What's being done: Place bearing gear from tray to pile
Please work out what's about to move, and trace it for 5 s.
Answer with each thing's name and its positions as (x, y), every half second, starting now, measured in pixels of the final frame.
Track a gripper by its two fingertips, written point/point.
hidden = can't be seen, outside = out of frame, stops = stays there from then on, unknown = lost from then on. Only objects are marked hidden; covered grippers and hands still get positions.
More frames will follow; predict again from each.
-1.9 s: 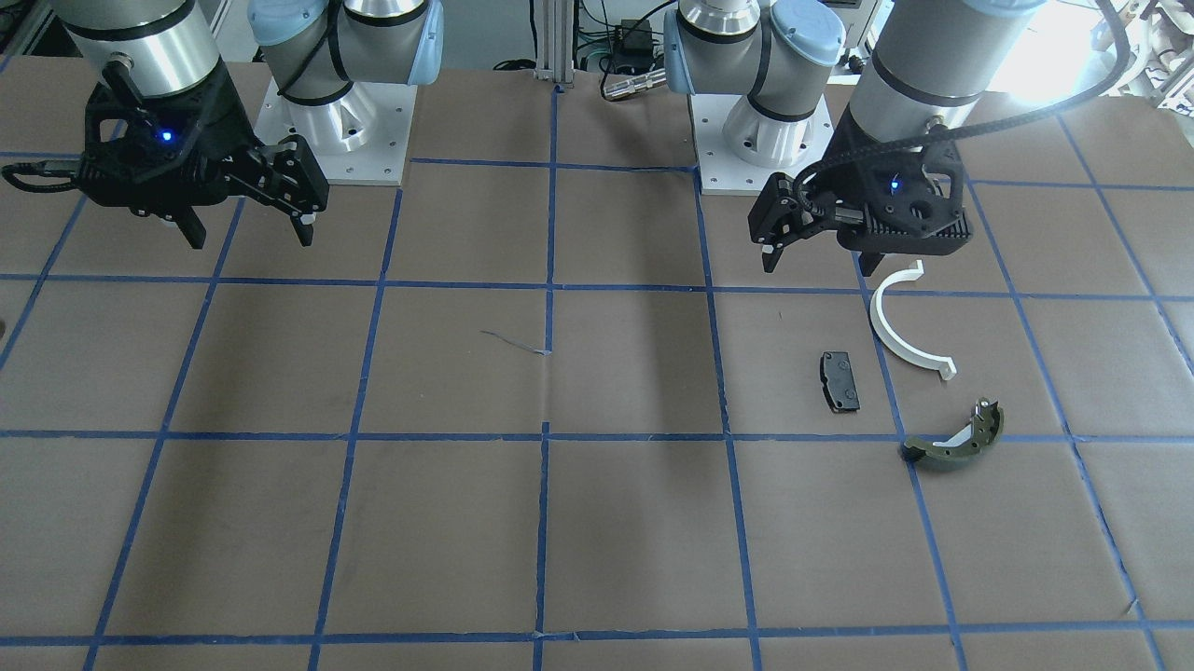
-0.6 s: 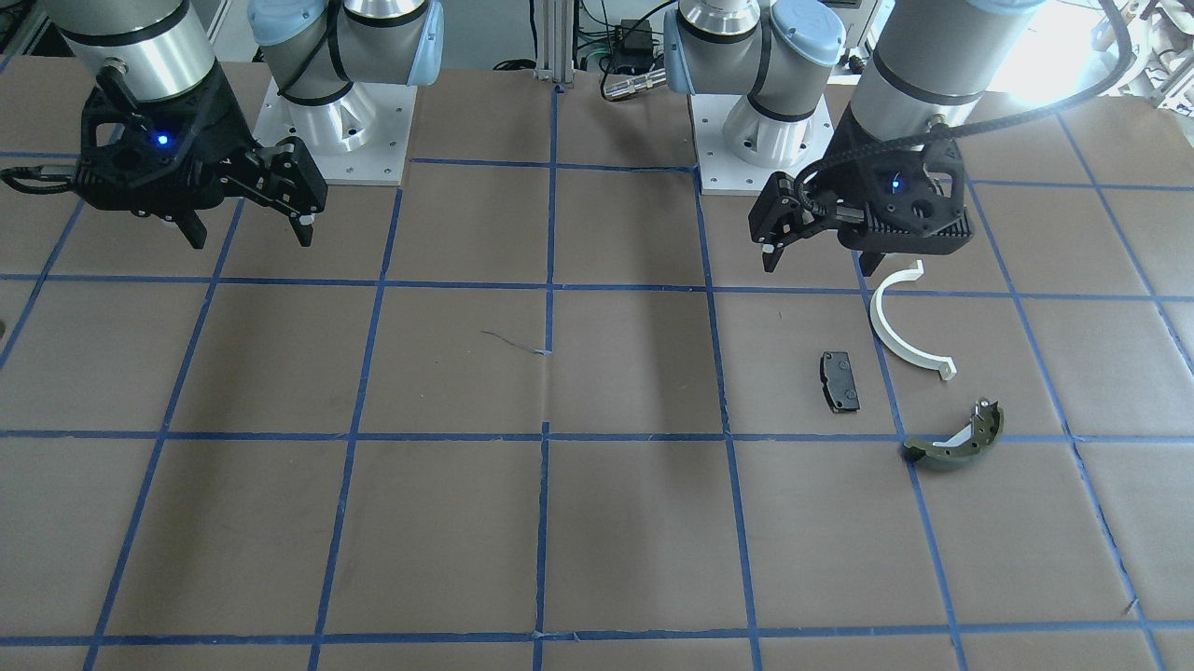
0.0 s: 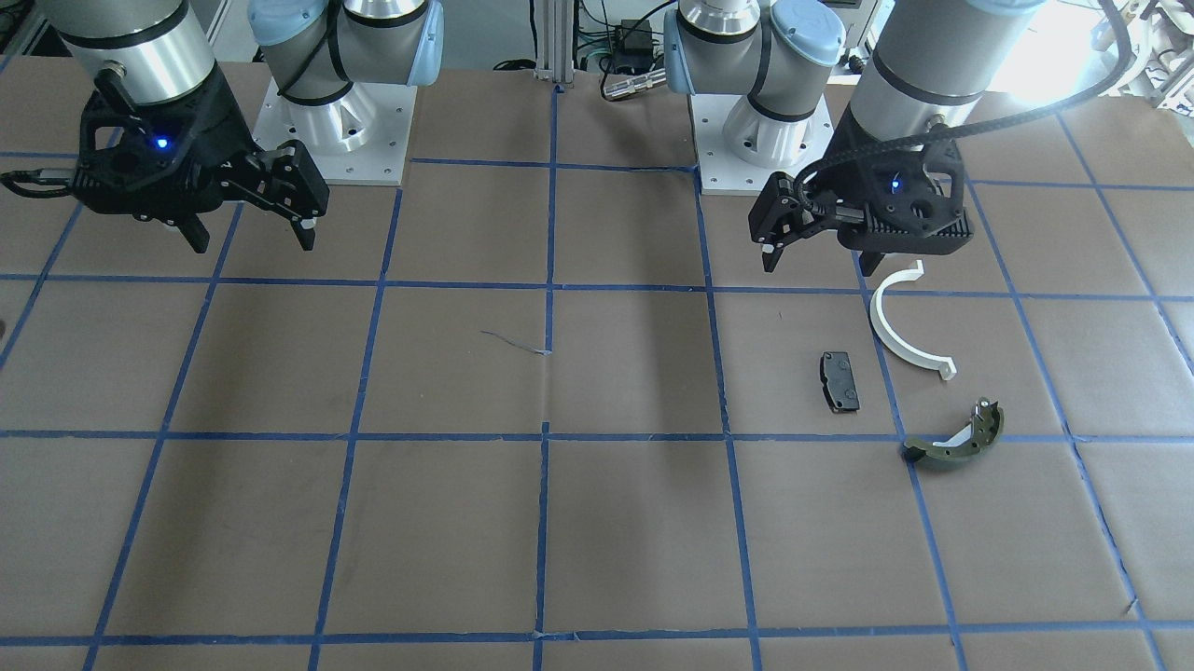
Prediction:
robot's right gripper: (304, 240)/(205, 241) (306, 244)/(206, 247) (302, 259)/(203, 261) (228, 282)/(129, 280) (14, 304)/outside outside outside outside outside outside outside

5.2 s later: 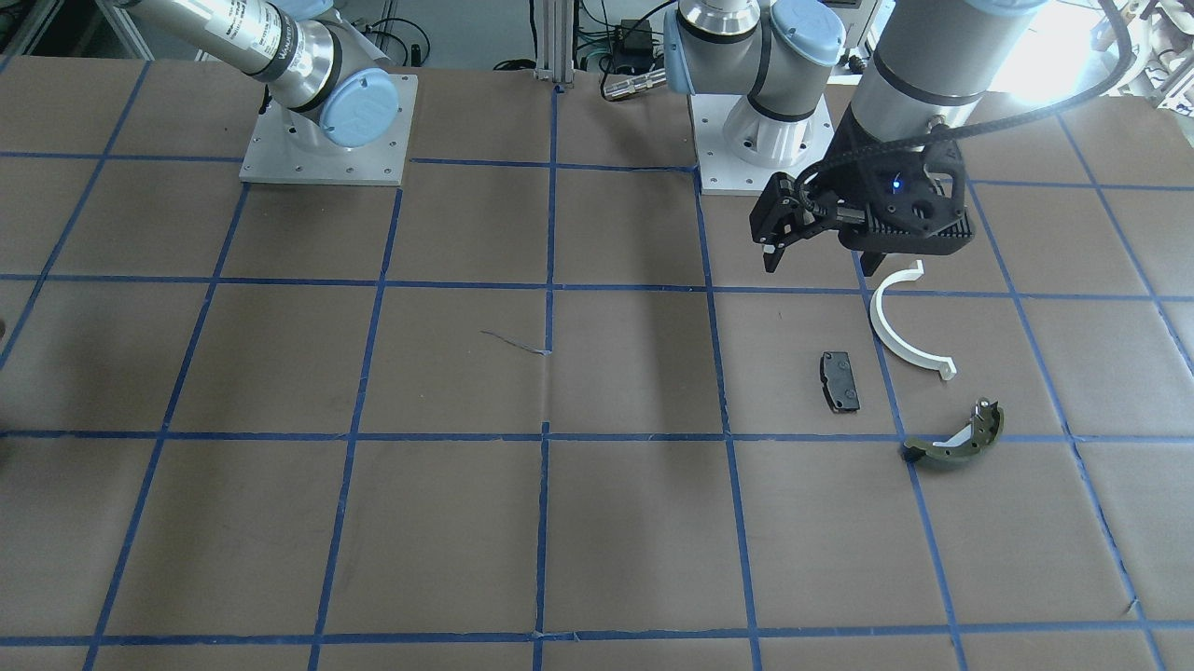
robot's right gripper: outside outside outside outside (93, 429)/(80, 427) (283, 431)/(271, 430) (435, 400)/(423, 399) (514, 394)/(503, 394) (555, 397)/(544, 396) (571, 401)/(556, 400) (588, 404)/(523, 399)

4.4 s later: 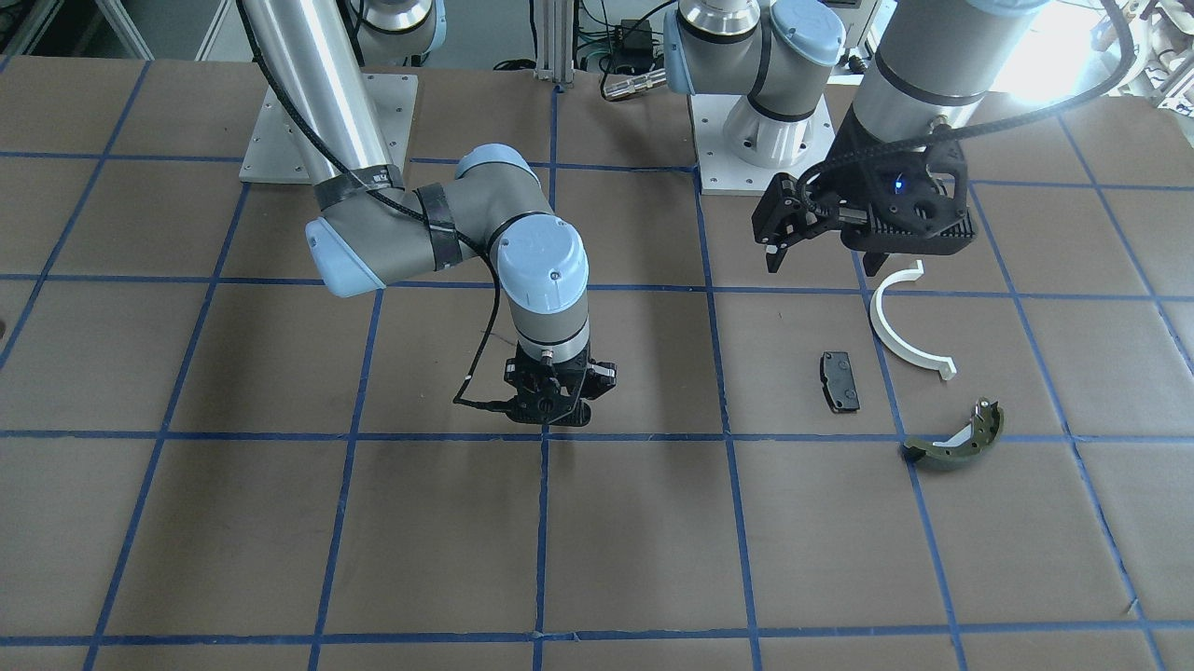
robot's left gripper: (862, 270)/(773, 267) (861, 270)/(773, 266) (834, 276)/(748, 272) (744, 305)/(662, 295) (666, 358)/(592, 352) (619, 398)/(551, 394) (607, 410)/(542, 405) (610, 414)/(547, 409) (607, 416)/(552, 412) (593, 417)/(565, 415) (588, 417)/(571, 416)
robot's right gripper: (568, 401)/(557, 400) (590, 402)/(532, 397) (533, 412)/(462, 409) (396, 404)/(317, 403) (229, 394)/(146, 390) (89, 367)/(1, 366) outside outside outside outside outside

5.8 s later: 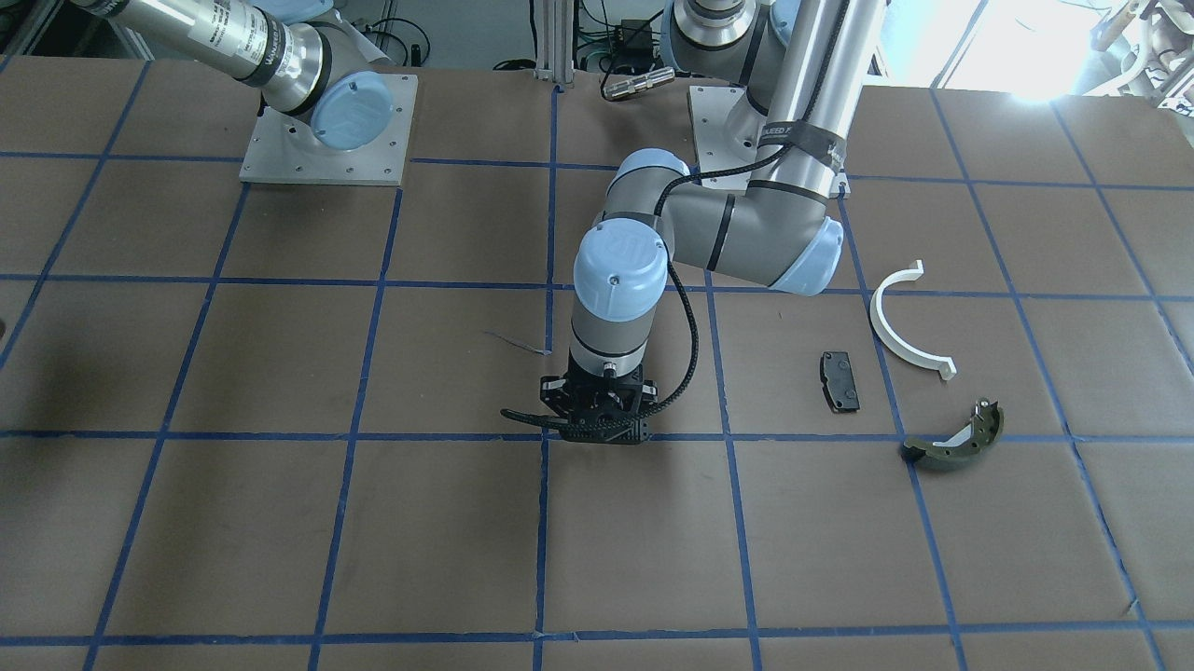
robot's left gripper: (602, 426)/(584, 425) (690, 428)/(670, 427) (822, 420)/(802, 418) (927, 408)/(907, 406) (934, 409)/(916, 407) (921, 388)/(904, 387) (900, 386)/(884, 384) (894, 385)/(879, 383) (920, 387)/(871, 381) (925, 398)/(860, 392) (890, 400)/(818, 402)
robot's right gripper: outside outside outside outside outside outside outside outside outside (13, 400)/outside (131, 429)/(108, 429)

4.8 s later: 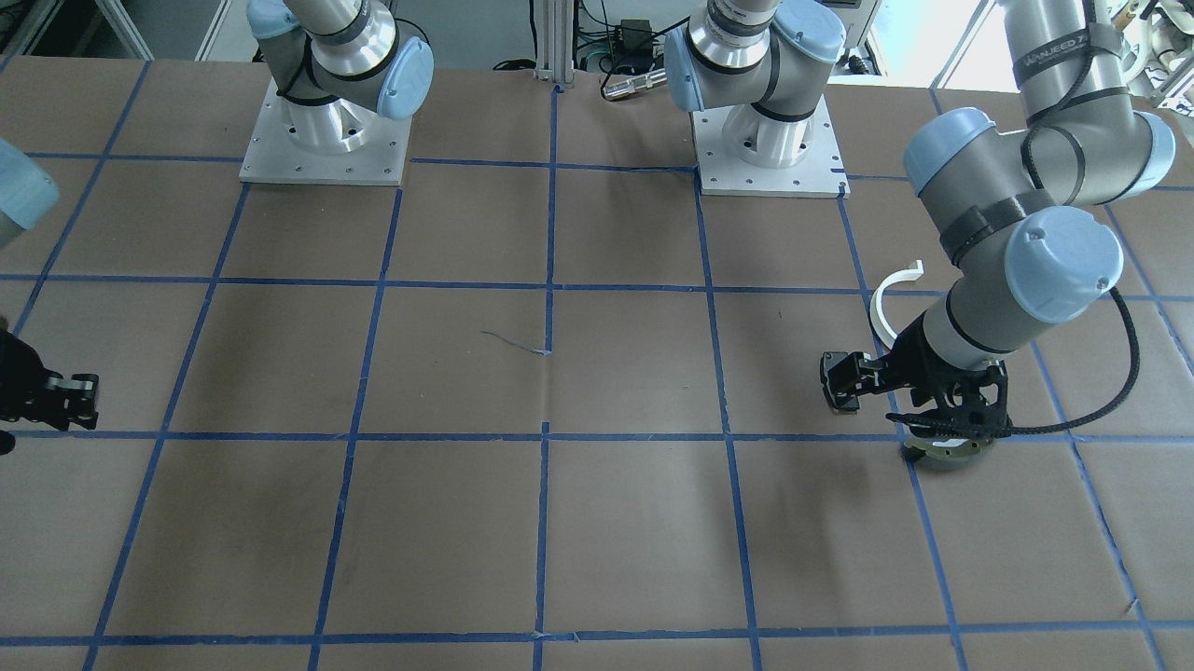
robot's left gripper: (910, 400)/(839, 399) (864, 397)/(787, 399) (850, 331)/(762, 326) (843, 277)/(756, 272) (844, 268)/(757, 262) (847, 267)/(759, 262) (849, 267)/(762, 262) (848, 268)/(760, 263) (811, 280)/(726, 278) (709, 324)/(628, 321) (637, 357)/(564, 351)
robot's right gripper: (83, 419)/(60, 420) (217, 437)/(195, 435) (349, 429)/(328, 425) (447, 407)/(427, 402) (535, 394)/(516, 392) (565, 390)/(547, 388) (567, 390)/(545, 388) (574, 393)/(512, 388) (486, 403)/(413, 402) (366, 369)/(284, 370) (339, 314)/(249, 316)

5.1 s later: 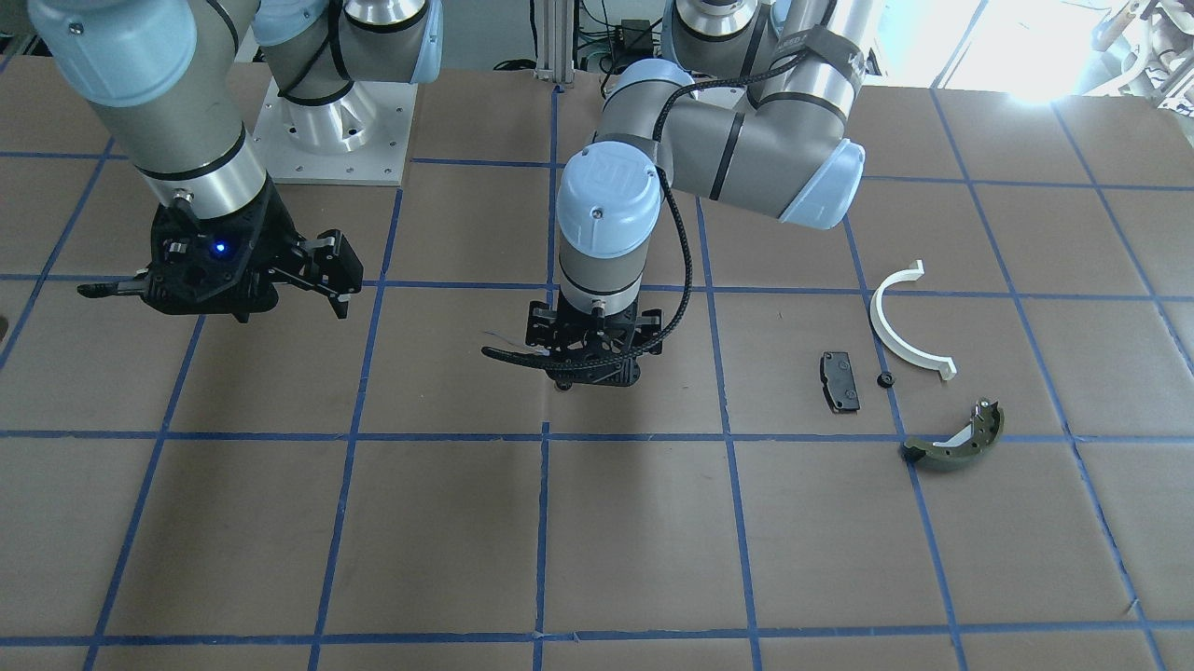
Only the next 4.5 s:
robot's left gripper: (630, 359)/(559, 354) (606, 382)/(541, 378) (594, 386)/(533, 383) (589, 385)/(532, 382) (569, 387)/(550, 386) (567, 388)/(550, 387) (580, 394)/(562, 394) (623, 385)/(604, 385) (713, 389)/(693, 387) (800, 389)/(781, 386)
robot's right gripper: (337, 308)/(246, 311) (315, 267)/(214, 274) (311, 249)/(206, 262) stops

